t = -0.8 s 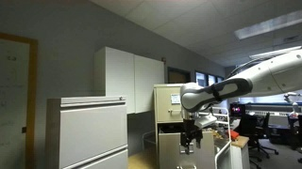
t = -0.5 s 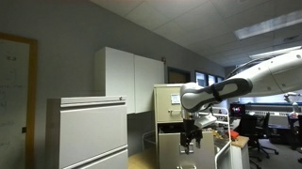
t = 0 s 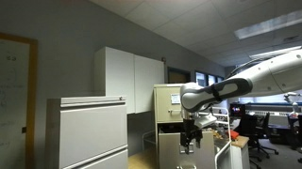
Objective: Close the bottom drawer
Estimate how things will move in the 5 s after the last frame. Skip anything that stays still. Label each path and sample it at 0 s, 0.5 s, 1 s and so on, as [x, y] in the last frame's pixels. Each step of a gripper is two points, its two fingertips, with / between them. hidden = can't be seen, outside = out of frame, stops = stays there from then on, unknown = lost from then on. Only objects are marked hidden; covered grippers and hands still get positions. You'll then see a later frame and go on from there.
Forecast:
beige file cabinet drawer: [186, 155] [186, 155] [186, 155] [186, 155] [184, 152] [182, 148] [181, 146] stops
gripper: [198, 148]/[188, 153] [199, 148]/[188, 154] [195, 144]/[184, 150] [177, 147]/[172, 151] [171, 146]/[171, 146] [175, 137]/[175, 137] [184, 115]/[184, 115] [187, 111]/[187, 111] [191, 110]/[191, 110] [182, 115]/[182, 115] [171, 127]/[171, 127]

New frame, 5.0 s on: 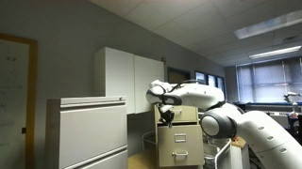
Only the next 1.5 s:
gripper: [171, 127]/[171, 127] [169, 142]/[169, 142] [174, 142]/[174, 142] [178, 139]/[178, 139]

